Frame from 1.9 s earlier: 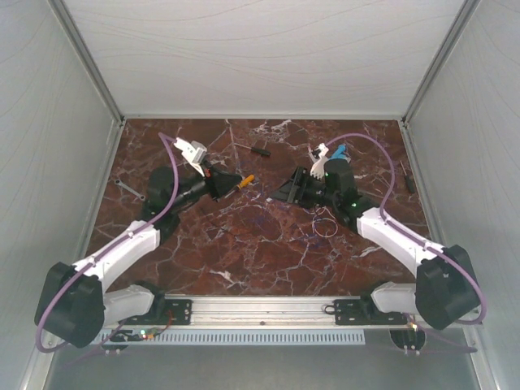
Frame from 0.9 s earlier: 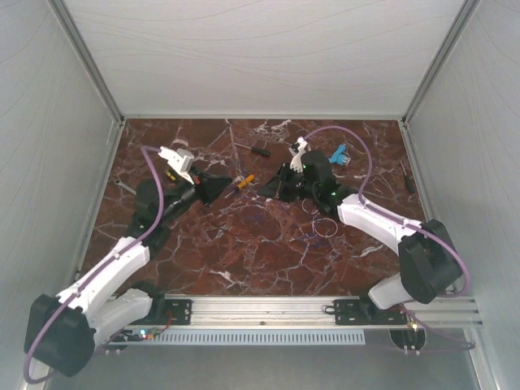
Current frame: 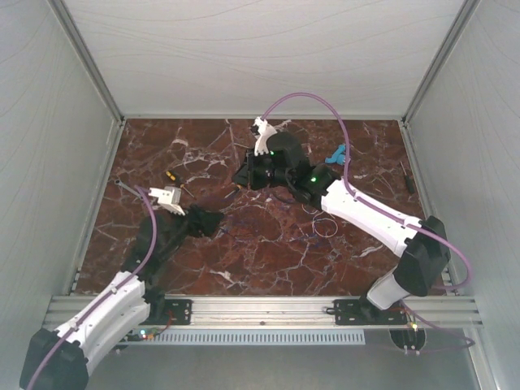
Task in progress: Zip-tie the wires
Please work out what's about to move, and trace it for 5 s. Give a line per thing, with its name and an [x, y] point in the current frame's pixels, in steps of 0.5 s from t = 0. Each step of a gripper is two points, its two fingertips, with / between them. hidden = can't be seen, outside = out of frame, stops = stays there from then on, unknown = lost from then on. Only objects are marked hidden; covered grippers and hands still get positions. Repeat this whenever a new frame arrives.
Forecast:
thin blue wire: [240, 211] [239, 195] [237, 182] [235, 176] [236, 175] [242, 178] [252, 177] [260, 173] [264, 171] [273, 172] [287, 179]
left gripper: [224, 214]/[224, 216] [230, 225]/[230, 227] [238, 228]/[238, 230] [245, 222]/[245, 225] [246, 218]/[246, 221] [243, 223]/[243, 225] [237, 224]/[237, 226] [228, 223]/[228, 225] [215, 225]/[214, 227] [194, 225]/[193, 227] [174, 222]/[173, 225]
right gripper: [232, 179]/[232, 181] [240, 145]/[240, 148] [243, 128]/[243, 131] [243, 127]/[243, 130] [244, 126]/[244, 129] [246, 124]/[246, 127] [264, 118]/[264, 121] [283, 115]/[283, 117] [289, 117]/[289, 119] [293, 121]/[293, 124] [298, 129]/[298, 131]

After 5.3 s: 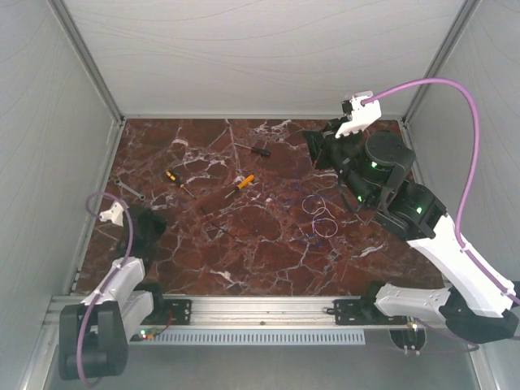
thin blue wire: [297, 184] [278, 174] [274, 174] [271, 175] [269, 176] [266, 168] [273, 166] [298, 186] [320, 200] [320, 208] [321, 211]
left gripper: [166, 223]/[165, 225] [180, 207]/[185, 216] [201, 209]/[215, 217] [224, 205]/[242, 220] [246, 192]/[263, 215] [260, 183]/[271, 199] [277, 193]/[278, 195] [309, 224]/[309, 226] [334, 237]/[334, 239] [337, 248]/[337, 250] [336, 254]/[335, 258]
right gripper: [302, 131]/[302, 133] [301, 132]/[301, 134] [294, 133]/[294, 136] [287, 133]/[287, 135] [278, 129]/[278, 131] [283, 122]/[283, 124] [297, 124]/[297, 127] [325, 152]/[325, 154] [348, 186]/[348, 189] [348, 191]/[348, 194] [349, 192]/[349, 194]

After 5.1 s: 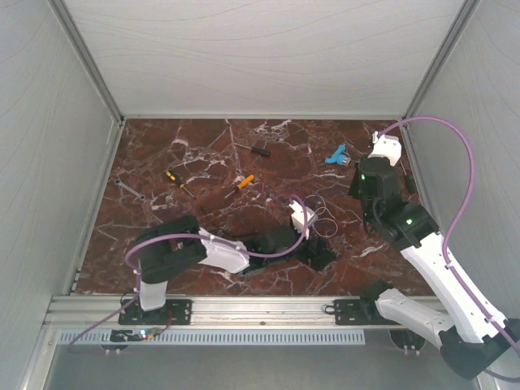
thin blue wire: [321, 211] [312, 211] [305, 208] stops
left gripper: [336, 255]/[335, 258] [276, 255]/[297, 256] [240, 255]/[259, 259] [232, 257]/[250, 261] [227, 257]/[246, 261] [219, 252]/[238, 253] [202, 227]/[217, 231] [188, 205]/[196, 217] [195, 204]/[200, 211] [196, 206]/[198, 209] [192, 198]/[193, 200]
right gripper: [349, 192]/[349, 194] [341, 188]/[341, 190] [330, 181]/[330, 183] [334, 170]/[334, 172] [338, 164]/[339, 169] [339, 139]/[344, 162] [332, 141]/[342, 162] [323, 152]/[340, 165] [319, 153]/[339, 167] [319, 154]/[339, 167] [313, 155]/[335, 168]

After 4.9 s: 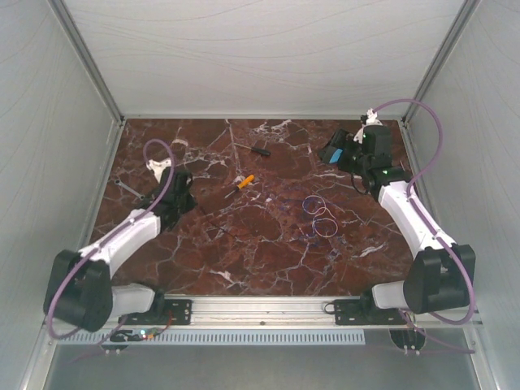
thin dark purple wire: [214, 202] [208, 200] [212, 197] [214, 195] [214, 188] [214, 183] [214, 179] [233, 177] [256, 179] [279, 183] [300, 201]
left gripper: [194, 203]/[195, 206] [190, 186]/[190, 188] [204, 173]/[204, 175] [215, 164]/[215, 167] [217, 161]/[217, 164] [218, 158]/[218, 160] [218, 157]/[218, 159] [226, 130]/[226, 133] [239, 111]/[239, 113] [263, 124]/[263, 127] [303, 156]/[303, 158]
right gripper: [318, 154]/[338, 167] [301, 160]/[321, 175] [272, 189]/[270, 209] [243, 221]/[235, 246] [226, 209]/[215, 231] [222, 198]/[209, 217] [220, 200]/[217, 205] [239, 216]/[238, 219] [271, 237]/[271, 239] [305, 228]/[305, 230] [323, 239]/[323, 242]

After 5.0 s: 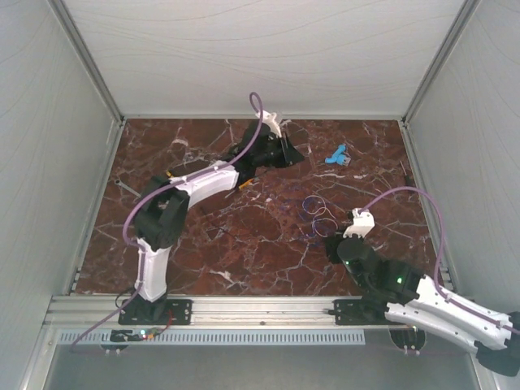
thin dark purple wire: [301, 202] [309, 206] [310, 209] [311, 211] [311, 212] stops
left gripper: [305, 158]/[305, 159] [313, 161]/[313, 163] [313, 167]/[313, 169] [317, 176]/[317, 179] [293, 169]/[297, 178] [242, 153]/[253, 172] [207, 157]/[220, 184] [203, 184]/[213, 208] [206, 197]/[212, 214] [213, 206]/[216, 213] [218, 212]/[218, 215]
right gripper: [324, 240]/[324, 242] [332, 244]/[332, 246] [334, 246]/[334, 249] [333, 245]/[334, 248] [329, 236]/[333, 242] [321, 224]/[331, 233] [310, 214]/[325, 225] [300, 214]/[316, 224] [300, 218]/[317, 227] [302, 220]/[319, 230] [304, 222]/[322, 232]

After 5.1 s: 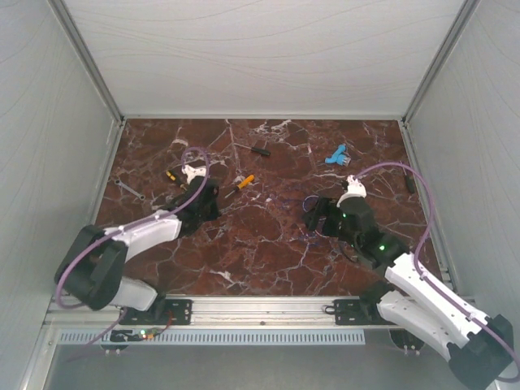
black zip tie: [224, 227] [236, 237] [243, 252] [246, 254] [247, 251] [246, 251] [245, 252] [245, 251] [245, 249] stops
left gripper: [219, 213]/[219, 215] [241, 212]/[241, 214] [256, 219]/[256, 222] [259, 217]/[259, 220] [258, 213]/[258, 216] [255, 213]/[255, 216] [254, 215]/[254, 217] [255, 213]/[255, 223] [256, 217]/[256, 225] [258, 222]/[258, 224] [258, 222]/[258, 224]
right gripper: [305, 222]/[323, 232] [296, 222]/[316, 238] [289, 215]/[296, 229] [278, 207]/[276, 217] [264, 210]/[263, 216] [256, 212]/[256, 215] [255, 211]/[255, 214] [255, 209]/[255, 211] [256, 205]/[255, 211] [257, 202]/[255, 211] [255, 206]/[255, 209]

